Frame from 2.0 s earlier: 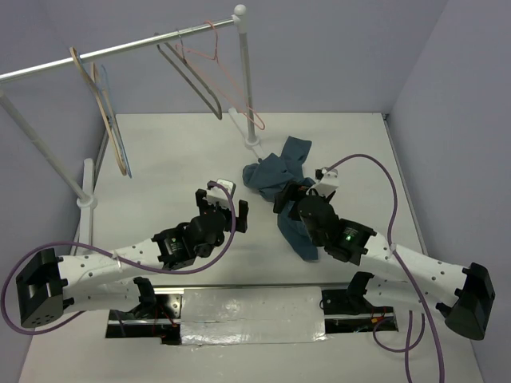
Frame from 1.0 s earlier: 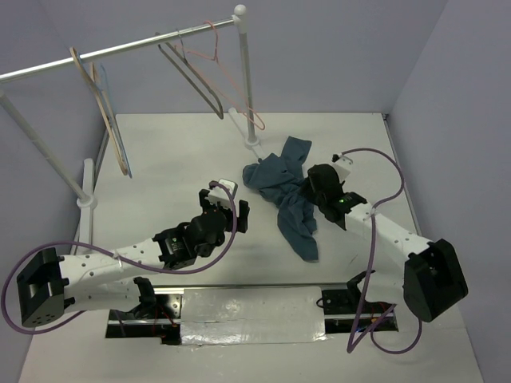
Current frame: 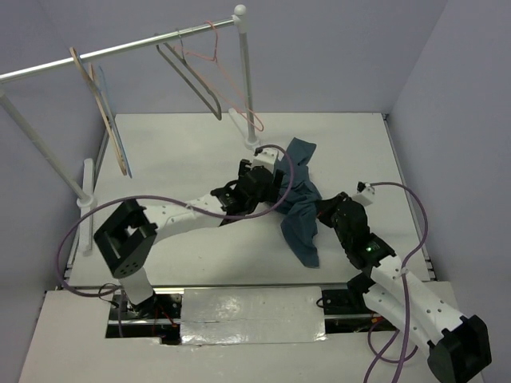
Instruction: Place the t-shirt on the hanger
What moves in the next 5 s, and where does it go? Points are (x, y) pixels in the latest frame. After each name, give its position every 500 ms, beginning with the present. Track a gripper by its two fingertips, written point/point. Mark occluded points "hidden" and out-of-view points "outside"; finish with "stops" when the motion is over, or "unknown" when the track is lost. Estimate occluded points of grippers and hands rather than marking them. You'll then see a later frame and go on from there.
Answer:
dark teal t-shirt: (292, 197) (287, 189) (281, 177) (264, 174) (259, 192) (261, 210) (274, 216) (283, 219) stops
robot's left gripper: (251, 177)/(274, 184) (269, 179)/(273, 180) (230, 144)/(230, 144) (205, 154)/(205, 154) (200, 175)/(200, 175) (214, 167)/(214, 167) (291, 191)/(291, 191) (271, 179)/(285, 187) (227, 212)/(239, 218) (240, 219)/(252, 229) (246, 221)/(249, 224)
robot's right gripper: (319, 201)/(319, 201) (319, 205)/(319, 205) (318, 166)/(318, 166) (316, 145)/(316, 145) (304, 192)/(304, 192) (304, 203)/(304, 203) (323, 215)/(323, 215) (321, 209)/(325, 212) (293, 214)/(303, 214) (295, 209)/(307, 209) (297, 207)/(309, 207)

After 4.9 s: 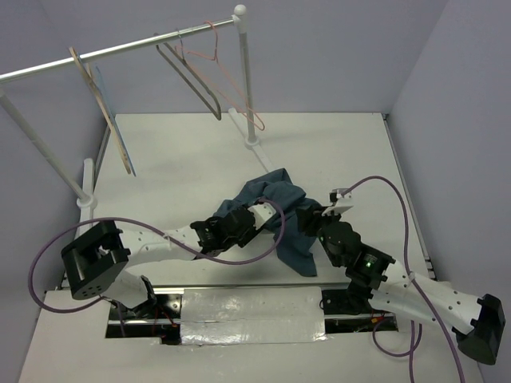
robot's left gripper: (242, 220)/(251, 230) (258, 207)/(258, 207) (265, 202)/(265, 202) (263, 199)/(263, 199) (263, 198)/(263, 198) (260, 196)/(260, 196) (257, 197)/(257, 197) (251, 195)/(251, 195) (256, 191)/(256, 191) (254, 127)/(269, 133) (246, 110)/(269, 112)
robot's right gripper: (297, 207)/(309, 207) (287, 212)/(299, 209) (280, 209)/(292, 206) (275, 207)/(288, 206) (267, 202)/(282, 203) (273, 200)/(286, 202) (284, 200)/(284, 200) (279, 194)/(279, 194) (284, 198)/(284, 198) stops

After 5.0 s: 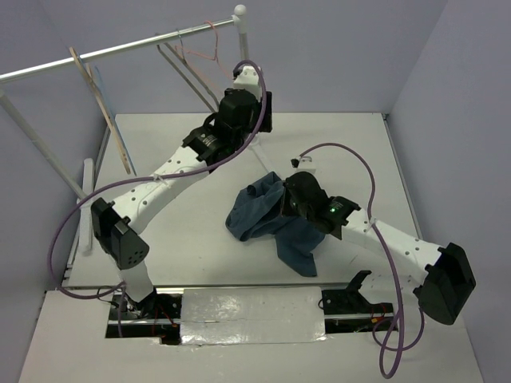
pink wire hanger: (223, 79) (222, 80) (225, 81) (240, 82) (239, 74) (230, 85) (228, 114) (238, 161) (254, 199) (246, 210) (248, 218)
robot's left gripper: (246, 110)/(269, 112) (233, 104)/(257, 101) (237, 105)/(251, 104) (245, 107)/(246, 107) (238, 106)/(240, 106) (225, 117)/(227, 117) (223, 146)/(225, 147) (227, 189)/(228, 190) (217, 228)/(218, 229) (210, 239)/(211, 241) (207, 247)/(208, 248)
robot's right gripper: (281, 201)/(281, 201) (282, 200)/(282, 200) (283, 200)/(283, 200) (285, 198)/(285, 198) (285, 199)/(285, 199) (285, 198)/(285, 198) (286, 198)/(286, 198) (292, 195)/(292, 195) (307, 192)/(307, 192) stops

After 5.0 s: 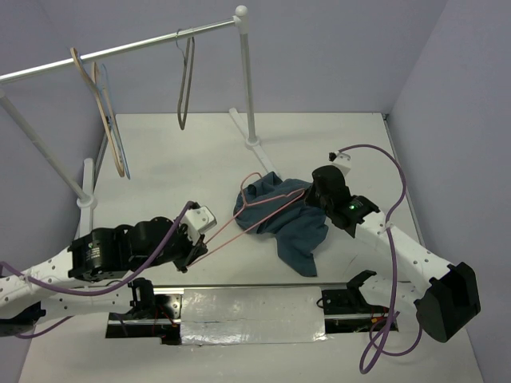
dark teal t-shirt: (286, 219) (286, 219) (287, 219) (292, 216) (299, 218) (299, 217) (298, 222) (298, 229) (298, 233) (303, 236) (307, 238)
pink wire hanger: (248, 219) (248, 218) (247, 218) (267, 214) (277, 212) (278, 211) (276, 216) (274, 229) (275, 240) (276, 248) (279, 229)
robot's left gripper: (207, 247)/(208, 249) (209, 249)/(210, 250) (213, 243)/(214, 244) (238, 240)/(239, 241) (250, 236)/(251, 237) (246, 238)/(247, 239) (242, 243)/(243, 245) (238, 253)/(238, 254) (238, 259)/(239, 260) (235, 248)/(242, 270) (190, 201)/(210, 211)
robot's right gripper: (310, 191)/(310, 191) (310, 191)/(310, 191) (306, 192)/(306, 192) (308, 181)/(308, 181) (284, 198)/(284, 198) (277, 205)/(287, 201) (273, 199)/(285, 185) (275, 220)/(281, 198) (270, 236)/(270, 221) (268, 239)/(268, 238) (279, 216)/(279, 215)

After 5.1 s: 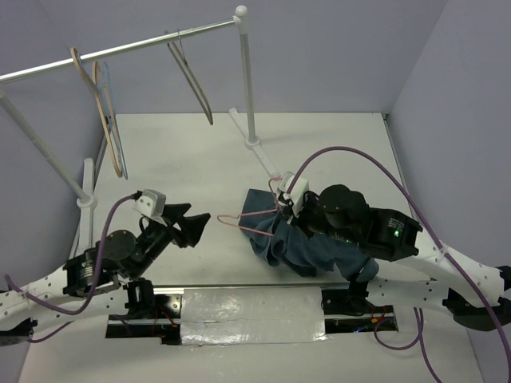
dark teal t-shirt: (307, 238) (307, 240) (305, 240) (304, 239) (300, 234) (299, 234) (297, 233) (280, 229) (281, 231) (287, 235) (286, 239)
pink wire hanger: (279, 226) (279, 212) (278, 210) (284, 212) (289, 215) (292, 213) (292, 213) (280, 211) (271, 211) (279, 216) (287, 228)
robot's left gripper: (191, 205)/(211, 214) (229, 226)/(246, 236) (248, 233)/(263, 242) (240, 218)/(240, 218) (216, 173)/(216, 173) (210, 177)/(210, 177) (207, 183)/(207, 183) (211, 170)/(211, 170) (246, 179)/(246, 179) (232, 177)/(247, 194) (218, 189)/(229, 212)
robot's right gripper: (280, 213)/(280, 212) (278, 199)/(278, 198) (276, 197)/(276, 196) (284, 201)/(284, 201) (292, 204)/(293, 203) (296, 200)/(297, 199) (296, 200)/(297, 199) (288, 198)/(289, 197) (270, 194)/(271, 193) (281, 207)/(281, 206) (283, 214)/(284, 214)

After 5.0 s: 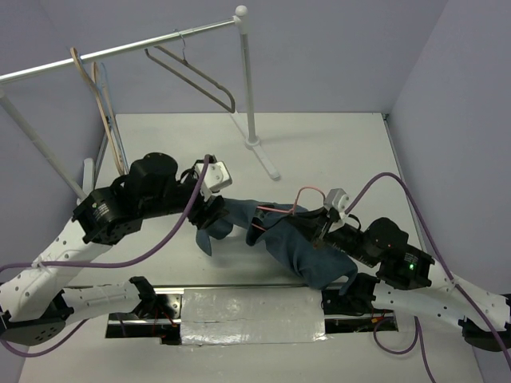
dark teal t-shirt: (286, 239) (286, 242) (281, 244) (278, 244) (278, 238) (275, 236) (275, 232) (273, 217) (281, 224) (283, 232) (291, 239)
pink wire hanger: (287, 228) (282, 232) (276, 231) (273, 224) (269, 209) (266, 205) (269, 198) (278, 175) (281, 184) (282, 198) (287, 213)
robot's left gripper: (219, 189)/(229, 212) (236, 206)/(240, 227) (246, 224)/(247, 231) (246, 220)/(246, 221) (244, 212)/(244, 213) (241, 208)/(242, 209) (242, 208)/(242, 209) (230, 168)/(245, 200) (235, 180)/(247, 210) (253, 209)/(254, 211) (243, 191)/(252, 224)
robot's right gripper: (283, 214)/(284, 214) (276, 221)/(277, 220) (269, 221)/(270, 220) (277, 210)/(282, 204) (294, 201)/(306, 191) (275, 184)/(292, 168) (250, 173)/(260, 167) (275, 129)/(276, 128) (272, 151)/(273, 150) (259, 165)/(260, 164) (261, 193)/(261, 192)

